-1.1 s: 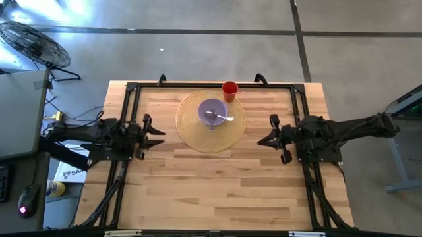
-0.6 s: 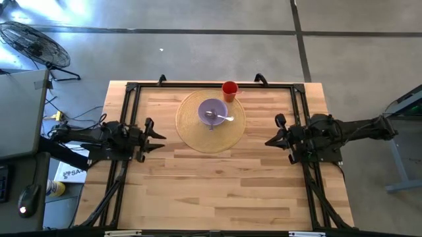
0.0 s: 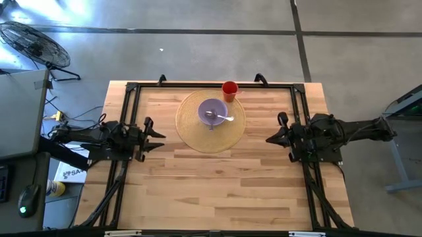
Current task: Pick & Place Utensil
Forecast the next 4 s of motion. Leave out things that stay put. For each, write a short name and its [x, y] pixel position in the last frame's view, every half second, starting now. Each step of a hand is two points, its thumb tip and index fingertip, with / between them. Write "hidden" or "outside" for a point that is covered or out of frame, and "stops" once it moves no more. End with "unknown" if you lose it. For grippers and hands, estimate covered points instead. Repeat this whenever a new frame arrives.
hand on the right: outside outside outside outside outside outside outside [351, 10]/[350, 10] [332, 51]/[335, 54]

